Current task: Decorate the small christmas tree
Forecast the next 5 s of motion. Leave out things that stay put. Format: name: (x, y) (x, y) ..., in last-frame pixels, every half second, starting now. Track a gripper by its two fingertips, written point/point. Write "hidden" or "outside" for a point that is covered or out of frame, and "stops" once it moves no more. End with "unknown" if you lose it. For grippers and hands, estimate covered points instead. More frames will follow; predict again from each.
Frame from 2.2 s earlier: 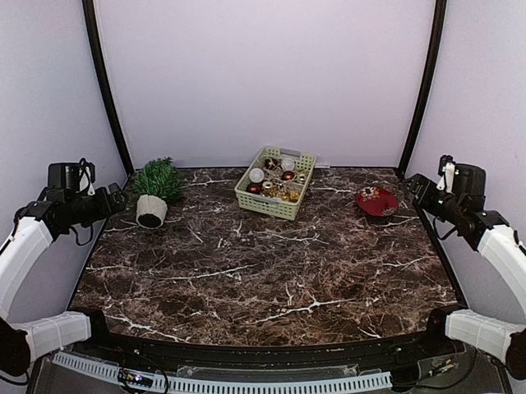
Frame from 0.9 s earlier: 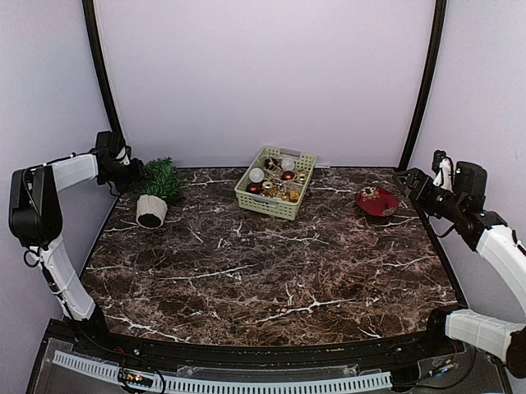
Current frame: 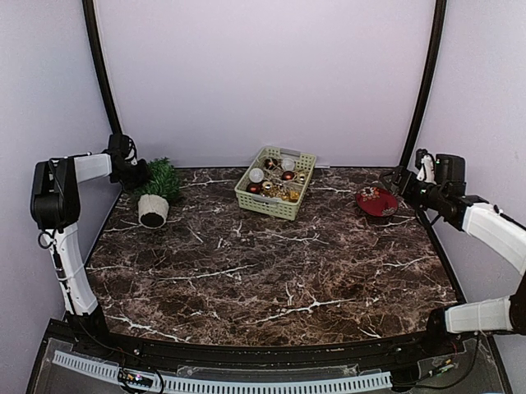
small potted christmas tree: (158, 191) (152, 179) (191, 193) (217, 215) (229, 221) (238, 213) (246, 206) (247, 190) (223, 198) (232, 211) (240, 213)
robot's left gripper: (149, 180)/(150, 180) (145, 166)/(146, 165) (182, 180)/(183, 180) (209, 203)/(210, 203) (217, 212)/(217, 213) (220, 211)/(221, 211) (208, 226)/(217, 226) (185, 225)/(204, 221) (162, 227)/(183, 219) stops
robot's right gripper: (380, 177)/(399, 190) (377, 166)/(396, 178) (317, 171)/(334, 182) (246, 182)/(262, 190) (253, 183)/(267, 189) (263, 185)/(263, 185) (266, 172)/(266, 172) (258, 160)/(259, 160) (234, 168)/(235, 168) (239, 185)/(239, 185) (249, 187)/(264, 183)

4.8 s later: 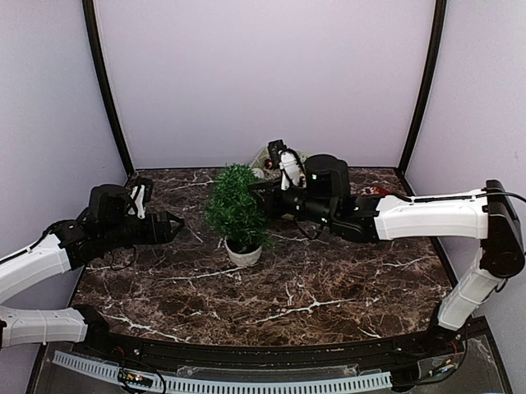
pale green ornament basket: (276, 182) (276, 182) (276, 182) (276, 182) (287, 185) (302, 193) (317, 200) (321, 202) stops
white ball string lights: (270, 173) (270, 173) (270, 173) (270, 173) (278, 176) (295, 187) (312, 198) (316, 200) (316, 200) (318, 196) (322, 182)
robot's left gripper: (161, 225)/(183, 222) (146, 206)/(170, 200) (123, 200)/(148, 196) (119, 196)/(145, 194) (117, 195)/(143, 193) (117, 195)/(143, 193) (116, 193)/(142, 191) (117, 194)/(143, 193) (119, 197)/(144, 196) (121, 200)/(147, 199) (122, 194)/(147, 193)
robot's right gripper: (248, 189)/(253, 187) (278, 168)/(305, 164) (307, 182)/(331, 184) (294, 192)/(317, 193) (315, 199)/(336, 200) (362, 199)/(383, 201) (340, 181)/(359, 183) (329, 197)/(344, 198) (325, 186)/(335, 188) (328, 190)/(329, 190) (333, 160)/(333, 160)

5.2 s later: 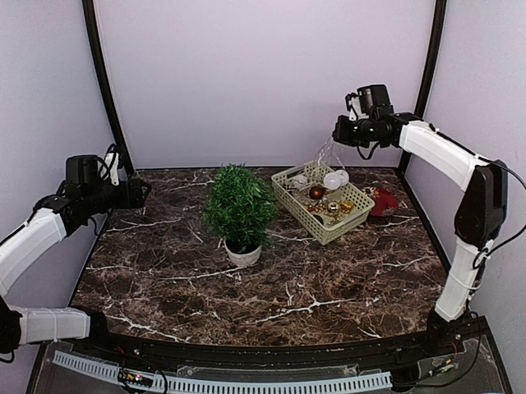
white ball string lights: (325, 176) (329, 151) (339, 148) (350, 145) (356, 144) (357, 147) (367, 153) (358, 186) (340, 261) (336, 282) (331, 286)
robot's left gripper: (127, 187)/(151, 187) (173, 156)/(194, 163) (265, 144)/(290, 157) (322, 157)/(350, 171) (336, 165)/(364, 179) (354, 169)/(367, 176) (362, 163)/(363, 163) (359, 149)/(360, 149) (334, 245)/(335, 246) (330, 252)/(330, 253) (314, 271)/(315, 272)
robot's right gripper: (333, 135)/(334, 135) (337, 91)/(338, 91) (364, 54)/(364, 54) (372, 50)/(372, 50) (371, 49)/(371, 49) (370, 61)/(370, 61) (394, 65)/(394, 65) (395, 147)/(395, 147) (377, 224)/(378, 225) (369, 208)/(388, 217) (339, 225)/(357, 233)

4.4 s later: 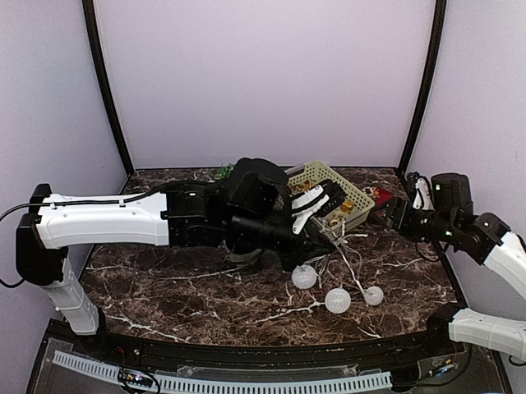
white ball string lights: (337, 282) (332, 285) (326, 289) (323, 291) (324, 293) (326, 290) (326, 284) (326, 280) stops
robot's left gripper: (333, 249)/(333, 249) (316, 269)/(316, 270) (315, 272)/(315, 273) (315, 274)/(315, 275) (306, 275)/(307, 278) (284, 252)/(300, 275) (265, 212)/(288, 234) (284, 218)/(308, 244) (291, 207)/(313, 229) (301, 208)/(313, 223) (307, 218)/(312, 225)
robot's right gripper: (371, 212)/(389, 222) (347, 219)/(365, 228) (312, 249)/(325, 253) (311, 239)/(320, 241) (322, 224)/(322, 224) (337, 169)/(338, 169) (325, 169)/(325, 169) (322, 169)/(322, 169) (324, 164)/(324, 164) stops

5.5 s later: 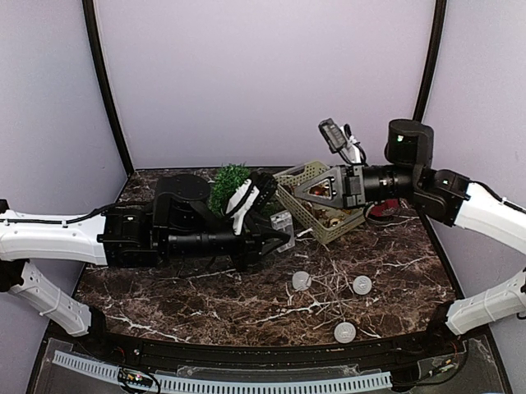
white ball string lights: (321, 282) (320, 287) (320, 291) (321, 295) (322, 297) (322, 298) (322, 299) (324, 295) (326, 291) (326, 287) (328, 288)
robot's left gripper: (283, 231)/(288, 238) (259, 258)/(264, 264) (266, 267)/(271, 274) (270, 283)/(273, 291) (276, 295)/(278, 302) (275, 299)/(277, 306) (272, 301)/(274, 308) (270, 294)/(275, 309) (236, 255)/(254, 272) (204, 228)/(223, 229) (211, 233)/(227, 232)
robot's right gripper: (295, 194)/(295, 194) (288, 238)/(289, 238) (305, 226)/(317, 226) (304, 237)/(314, 236) (285, 238)/(291, 234) (290, 275)/(291, 272) (290, 290)/(291, 288) (289, 284)/(289, 283) (304, 260)/(304, 260) (299, 230)/(299, 230) (283, 228)/(283, 228)

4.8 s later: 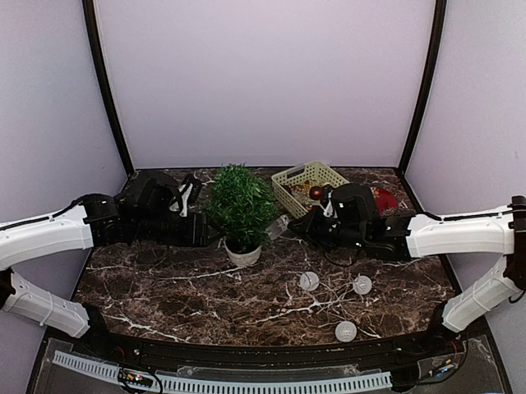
white ball string lights: (326, 286) (330, 291) (332, 293) (332, 293) (332, 293) (332, 293) (332, 293) (332, 293) (332, 293) (334, 293) (338, 293)
robot's left gripper: (206, 234)/(222, 233) (216, 234)/(232, 232) (221, 238)/(233, 237) (224, 238)/(230, 238) (225, 239)/(226, 239) (225, 240)/(225, 240) (220, 241)/(226, 242) (202, 230)/(222, 231) (188, 214)/(209, 217) (197, 209)/(213, 216) (272, 226)/(291, 241)
robot's right gripper: (291, 225)/(291, 225) (276, 227)/(276, 227) (273, 229)/(273, 229) (270, 231)/(270, 231) (267, 239)/(267, 239) (258, 242)/(258, 242) (260, 233)/(268, 239) (308, 217)/(322, 227) (355, 256)/(373, 264) (352, 269)/(360, 271) (357, 274)/(358, 274)

